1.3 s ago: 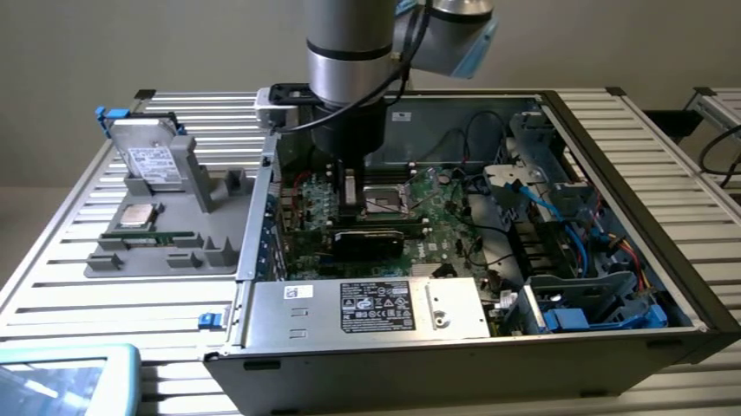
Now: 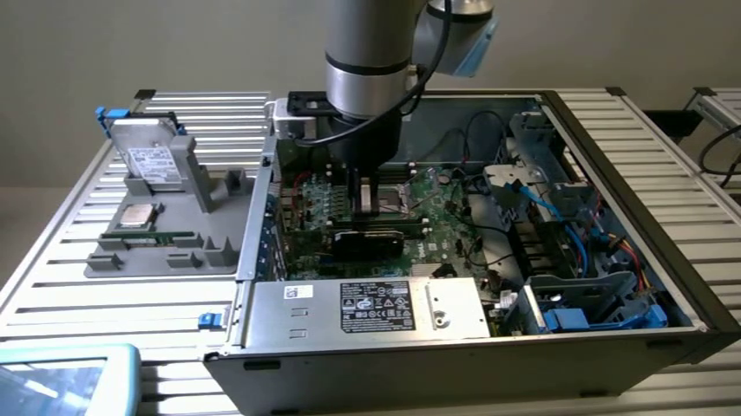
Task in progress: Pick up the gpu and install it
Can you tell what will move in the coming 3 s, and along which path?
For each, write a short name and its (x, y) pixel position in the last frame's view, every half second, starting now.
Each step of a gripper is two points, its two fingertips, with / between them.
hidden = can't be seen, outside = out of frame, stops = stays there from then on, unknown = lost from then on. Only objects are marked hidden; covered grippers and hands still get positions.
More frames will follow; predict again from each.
gripper: (358, 223)/(358, 224) (357, 224)/(357, 224) (357, 226)/(357, 227) (356, 228)/(357, 228) (355, 220)/(355, 220) (348, 215)/(348, 216) (343, 215)/(343, 215)

